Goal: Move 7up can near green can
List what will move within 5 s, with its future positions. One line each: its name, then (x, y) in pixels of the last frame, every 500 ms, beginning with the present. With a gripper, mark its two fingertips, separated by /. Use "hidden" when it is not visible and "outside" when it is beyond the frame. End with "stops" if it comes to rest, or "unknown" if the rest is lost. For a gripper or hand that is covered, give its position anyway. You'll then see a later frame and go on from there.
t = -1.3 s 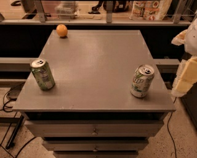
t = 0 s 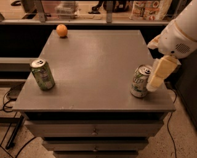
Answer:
white and green 7up can: (142, 81) (142, 81) (142, 81) (142, 81) (142, 81) (138, 78) (137, 64) (128, 61) (111, 62) (89, 65) (66, 69)
robot gripper with yellow fingers: (150, 89)/(149, 46) (148, 90)/(147, 48) (147, 92)/(147, 52) (146, 92)/(146, 59) (142, 86)/(142, 67) (138, 81)/(139, 63) (138, 68)/(139, 48) (129, 66)/(130, 45) (112, 67)/(112, 46) (89, 70)/(89, 49) (67, 73)/(66, 53)

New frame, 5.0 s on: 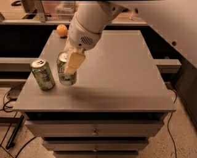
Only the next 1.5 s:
white and green 7up can: (66, 69) (62, 73) (62, 75) (63, 77)
robot gripper with yellow fingers: (67, 73)/(66, 53) (63, 77)/(62, 56) (62, 82)/(60, 56) (62, 85)/(60, 54)

